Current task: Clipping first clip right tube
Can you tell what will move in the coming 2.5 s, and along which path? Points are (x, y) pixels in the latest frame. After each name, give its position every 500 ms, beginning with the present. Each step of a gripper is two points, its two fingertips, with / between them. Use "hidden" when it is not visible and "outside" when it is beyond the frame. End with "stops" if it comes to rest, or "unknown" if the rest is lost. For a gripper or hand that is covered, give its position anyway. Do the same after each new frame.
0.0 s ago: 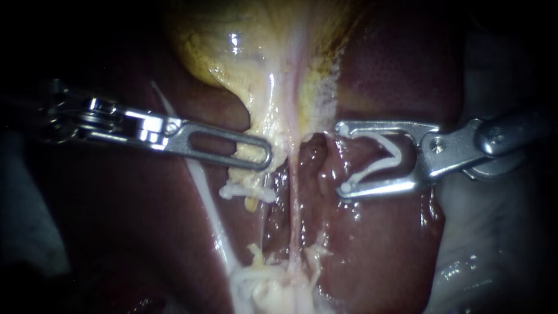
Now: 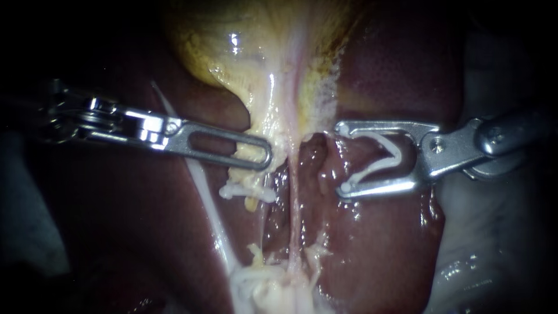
white surgical clip: (370, 160) (357, 176) (344, 193) (319, 225) (292, 260) (283, 269)
yellow gallbladder: (265, 70) (261, 67) (257, 64) stops
thin pink tube: (295, 212) (288, 210) (282, 209) (279, 208) stops
left gripper: (272, 156)/(269, 160) (257, 146)/(254, 152) (241, 137)/(238, 143) (233, 133)/(231, 139) stops
right gripper: (337, 126)/(337, 194) (326, 147)/(326, 208) (316, 167)/(314, 223) (297, 202)/(290, 253) (269, 238)/(263, 285) (255, 249)/(255, 293)

